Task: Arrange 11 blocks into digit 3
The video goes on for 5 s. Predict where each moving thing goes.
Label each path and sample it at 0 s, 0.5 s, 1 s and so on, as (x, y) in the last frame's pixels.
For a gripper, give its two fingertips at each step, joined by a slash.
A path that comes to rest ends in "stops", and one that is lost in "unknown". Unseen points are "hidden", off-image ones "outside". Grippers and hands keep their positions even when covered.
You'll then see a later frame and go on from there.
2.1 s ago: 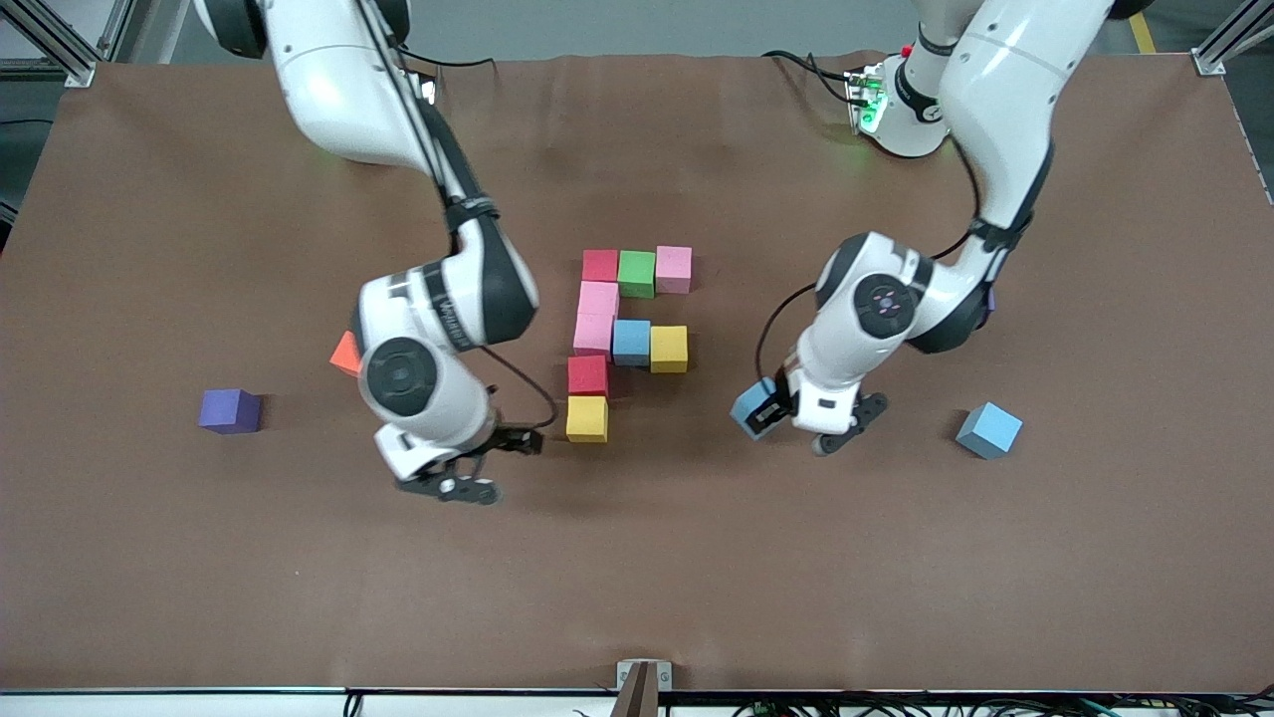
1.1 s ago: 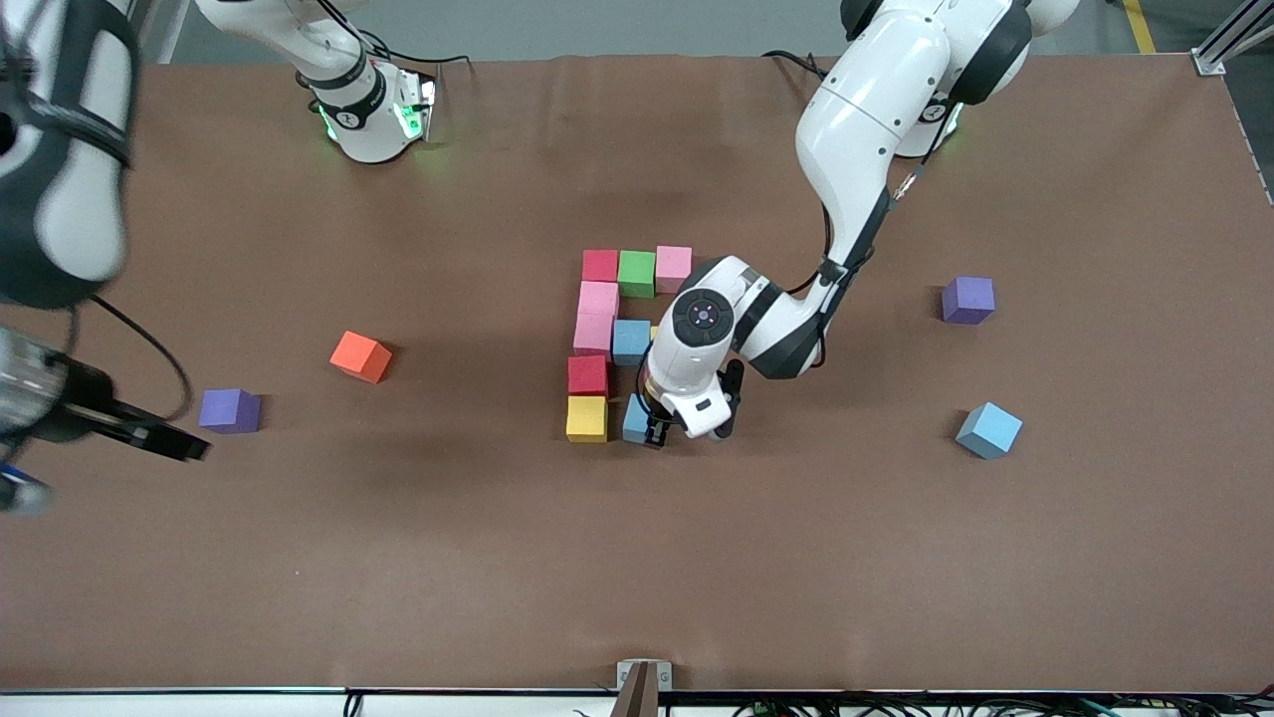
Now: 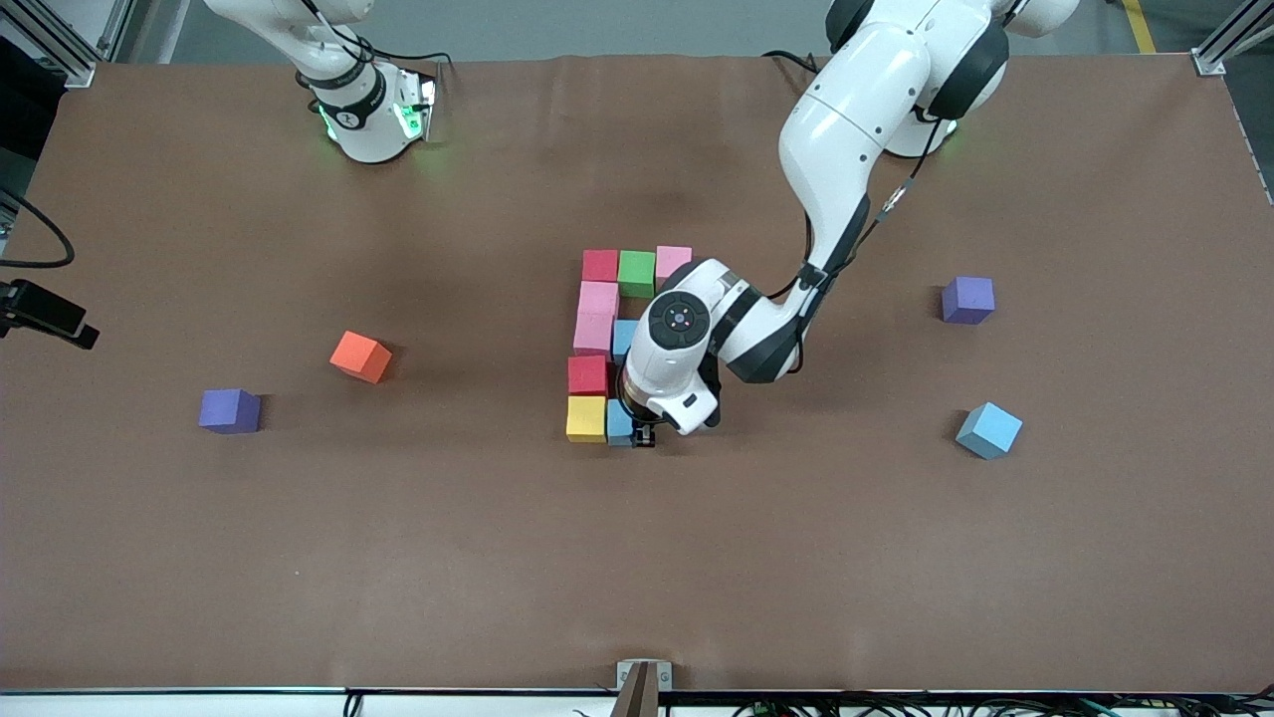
robot's left gripper: (636, 438)/(636, 408) (633, 437)/(631, 407) (633, 445)/(634, 400) (643, 440)/(653, 388) (707, 469)/(728, 415) (871, 500)/(909, 451) (986, 494)/(1041, 469) (989, 468)/(1051, 475) (980, 427)/(1038, 448) (984, 420)/(1038, 446) (973, 406)/(1025, 433)
robot's right gripper: (10, 331)/(91, 341) (9, 317)/(89, 326) (26, 303)/(104, 311) (25, 304)/(104, 312) (29, 305)/(108, 312) (34, 307)/(115, 311) (45, 308)/(128, 310) (23, 307)/(108, 306) stops

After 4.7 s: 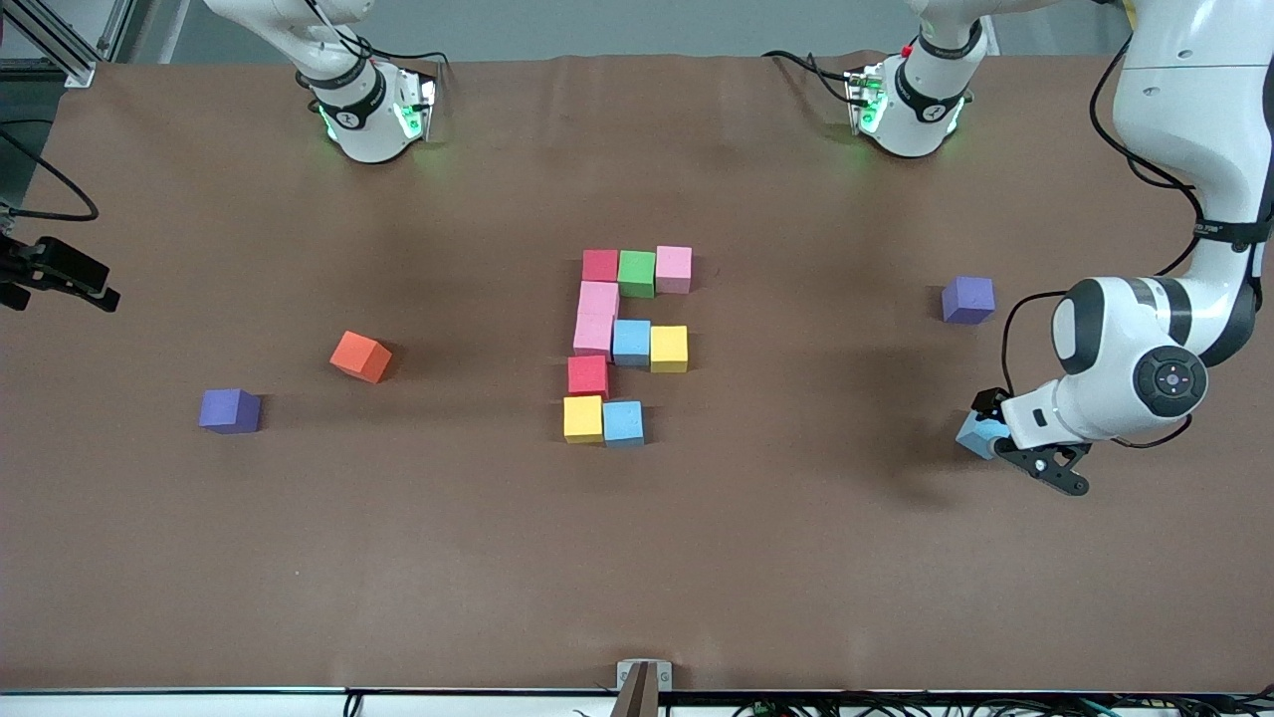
light blue block: (987, 430) (987, 430) (987, 430) (984, 432) (972, 443) (943, 466) (858, 464) (759, 448) (709, 441) (686, 433) (673, 423)
robot's left gripper: (982, 417)/(1035, 444) (973, 406)/(1024, 433) (969, 410)/(1020, 436) (965, 411)/(1012, 436) (970, 425)/(1001, 440) (940, 458)/(974, 465) (845, 460)/(879, 454) (731, 449)/(753, 427) (699, 449)/(712, 422) (681, 440)/(691, 412) (667, 429)/(674, 400)

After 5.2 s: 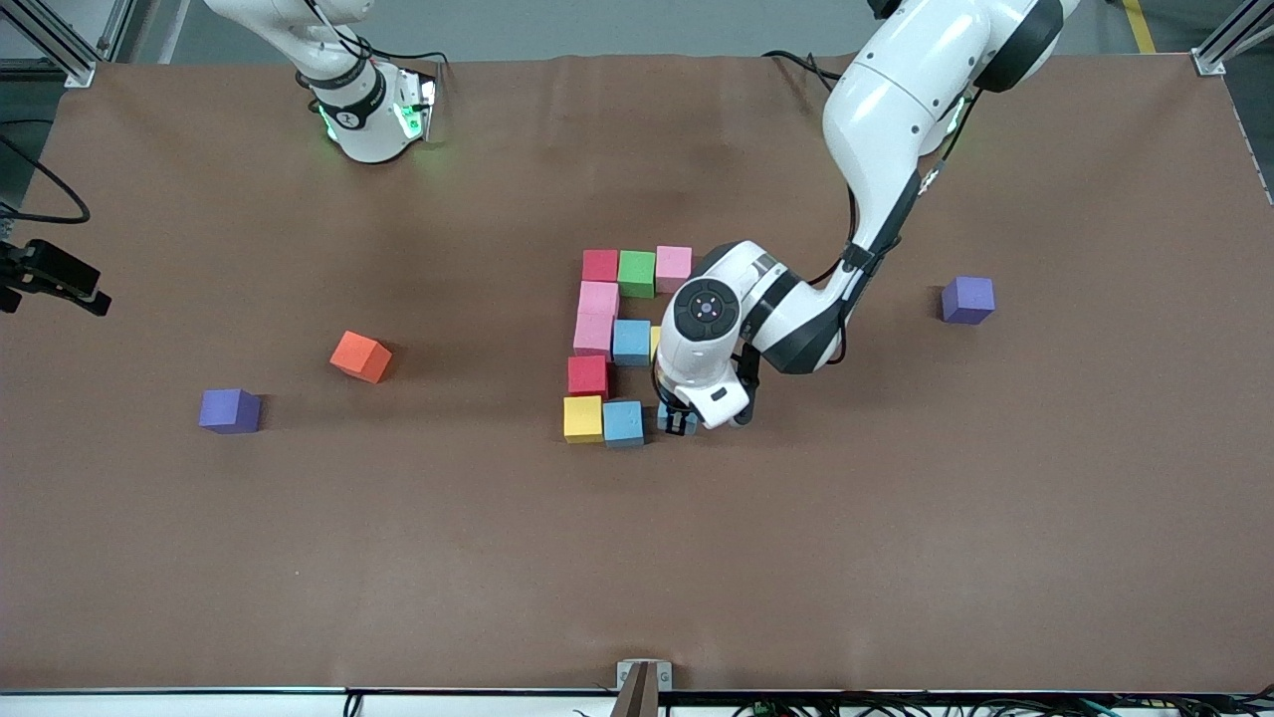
robot's left gripper: (672, 423)/(677, 394) (687, 424)/(688, 394) (676, 438)/(673, 409) (663, 436)/(661, 407) (660, 435)/(658, 406) (659, 439)/(658, 401) (670, 449)/(677, 397) (775, 462)/(804, 407) (957, 444)/(1014, 400) (1072, 334)/(1153, 305) (1074, 243)/(1155, 229)
robot's right gripper: (21, 306)/(104, 308) (21, 306)/(104, 308) (21, 306)/(104, 308) (21, 306)/(105, 308) (35, 309)/(118, 309) (49, 311)/(132, 310) stops

